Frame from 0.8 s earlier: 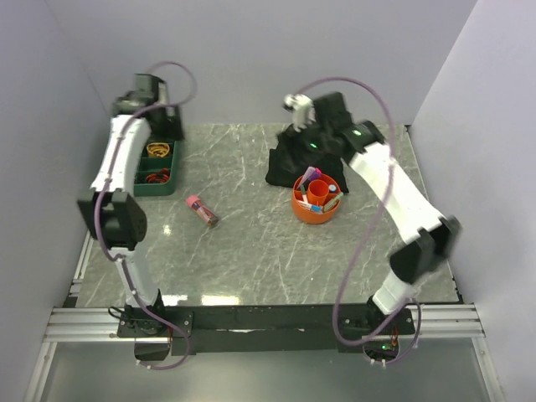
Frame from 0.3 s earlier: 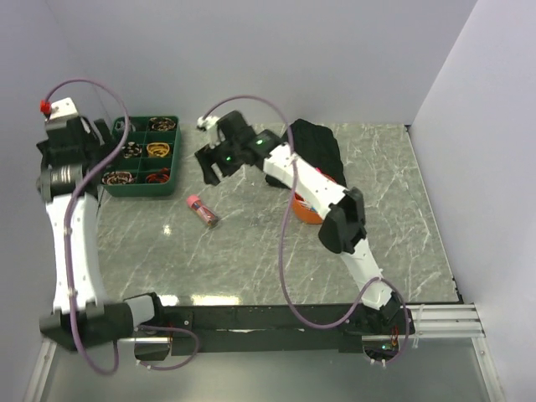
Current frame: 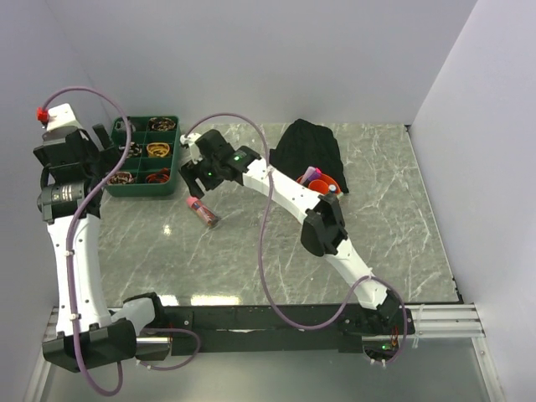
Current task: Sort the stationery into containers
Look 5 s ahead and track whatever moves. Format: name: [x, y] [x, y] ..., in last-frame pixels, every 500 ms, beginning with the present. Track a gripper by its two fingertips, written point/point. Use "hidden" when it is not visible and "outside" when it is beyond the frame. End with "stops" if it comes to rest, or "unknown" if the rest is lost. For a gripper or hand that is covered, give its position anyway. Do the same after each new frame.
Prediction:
clear tube with pink cap: [202, 211] [202, 211] [202, 212] [222, 171] [278, 151] [312, 160] [317, 162] stops
robot's left gripper: [73, 167]/[109, 153] [76, 175]/[112, 161] [79, 178]/[115, 163] [105, 176]/[137, 168] [188, 166]/[195, 167] [230, 133]/[230, 133] [246, 144]/[246, 144] [255, 128]/[255, 128] [294, 148]/[294, 148] [309, 149]/[309, 149] [312, 149]/[312, 149]
robot's right gripper: [192, 195]/[209, 181] [190, 211]/[206, 196] [196, 214]/[206, 205] [201, 201]/[210, 193] [287, 118]/[301, 115] [310, 176]/[324, 173] [312, 157]/[325, 155] [310, 158]/[323, 156] stops

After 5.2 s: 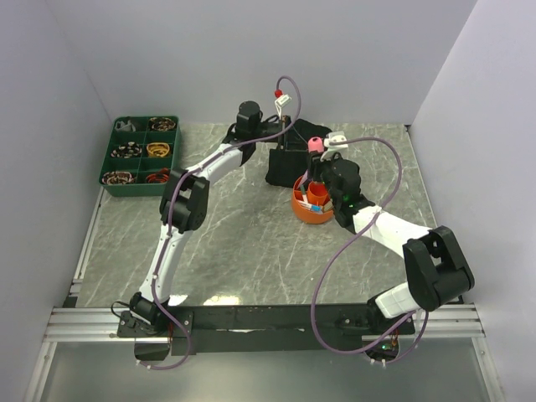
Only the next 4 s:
clear tube with pink cap: [317, 162] [312, 162] [312, 164] [311, 164] [311, 166] [315, 181] [319, 191] stops
robot's left gripper: [313, 150]/[313, 150] [314, 152]/[314, 152] [316, 153]/[316, 153] [314, 152]/[314, 152] [315, 153]/[315, 153] [326, 149]/[326, 149] [322, 135]/[323, 141] [240, 117]/[261, 124] [203, 164]/[229, 169]
robot's right gripper: [308, 157]/[321, 154] [302, 158]/[315, 155] [303, 162]/[316, 159] [302, 163]/[314, 159] [302, 166]/[314, 162] [299, 182]/[318, 175] [307, 180]/[328, 171] [361, 150]/[389, 155] [392, 168]/[422, 179]

